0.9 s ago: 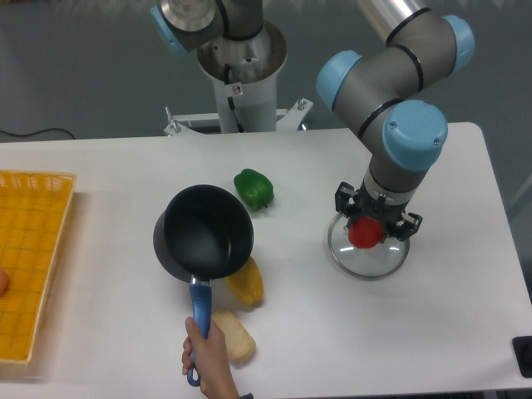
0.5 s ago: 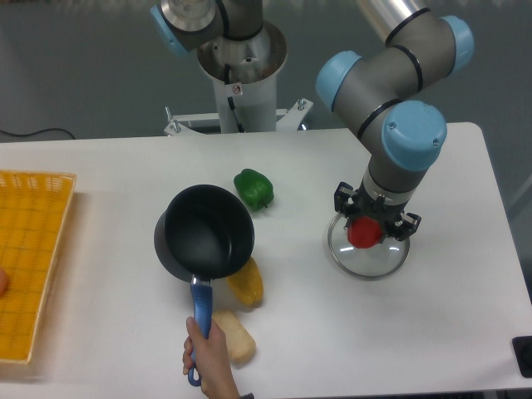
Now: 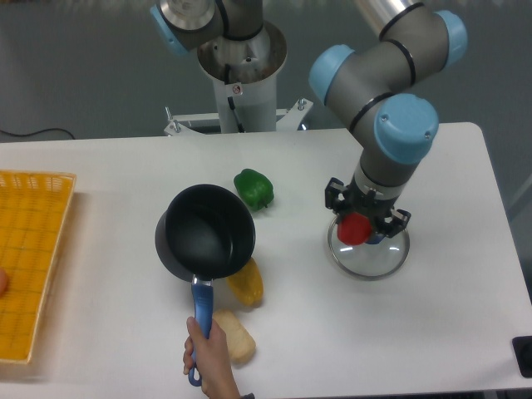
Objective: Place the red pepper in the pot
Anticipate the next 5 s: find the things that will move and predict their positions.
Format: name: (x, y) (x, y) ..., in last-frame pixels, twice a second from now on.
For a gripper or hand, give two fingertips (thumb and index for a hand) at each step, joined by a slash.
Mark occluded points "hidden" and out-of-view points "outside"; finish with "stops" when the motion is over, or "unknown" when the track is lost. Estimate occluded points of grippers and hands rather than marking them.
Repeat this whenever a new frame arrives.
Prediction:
red bell pepper: (354, 229) (303, 234) (252, 239) (218, 242) (210, 240) (209, 239) (209, 240) (214, 245) (220, 250) (225, 253) (231, 254)
black pot with blue handle: (205, 243) (205, 244) (206, 245) (205, 247) (205, 248) (205, 248) (205, 248) (205, 248) (206, 248) (207, 250) (208, 254)
human hand: (190, 318)/(187, 342) (191, 319)/(187, 343) (192, 319)/(188, 343) (190, 321)/(187, 345) (188, 322)/(186, 346) (188, 322)/(185, 346) (188, 322)/(185, 346) (189, 322)/(186, 346) (189, 322)/(187, 346) (193, 328)/(191, 352) (199, 337)/(199, 362)
gripper: (365, 231)/(350, 224) (324, 229)/(309, 221) (261, 244)/(245, 236) (223, 248)/(208, 240) (219, 244)/(203, 236) (218, 243)/(202, 235) (223, 245)/(200, 234) (227, 246)/(198, 232) (230, 248)/(192, 229) (242, 245)/(201, 222) (283, 238)/(247, 208)

